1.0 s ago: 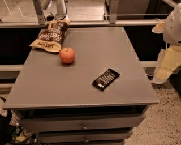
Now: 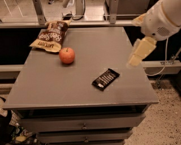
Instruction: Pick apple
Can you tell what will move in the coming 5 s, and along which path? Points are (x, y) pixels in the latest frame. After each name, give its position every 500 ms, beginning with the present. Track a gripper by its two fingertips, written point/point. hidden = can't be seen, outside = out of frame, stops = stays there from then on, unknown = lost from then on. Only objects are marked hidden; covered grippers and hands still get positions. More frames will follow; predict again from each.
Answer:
robot gripper: (130, 67)/(133, 22) (104, 66)/(111, 27) (89, 65)/(98, 31) (78, 64)/(90, 35) (74, 65)/(86, 37) (72, 66)/(85, 39) (71, 67)/(83, 41) (68, 68)/(80, 42) (65, 69)/(76, 44) (63, 68)/(72, 45) (61, 63)/(66, 49)

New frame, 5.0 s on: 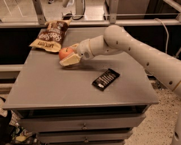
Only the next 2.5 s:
red apple: (67, 56) (66, 56) (66, 56) (63, 52) (60, 46) (59, 40)
robot gripper: (61, 63)/(66, 49) (60, 63)/(65, 50) (60, 63)/(64, 50) (57, 60)/(62, 46) (55, 55)/(59, 39) (55, 50)/(59, 33)

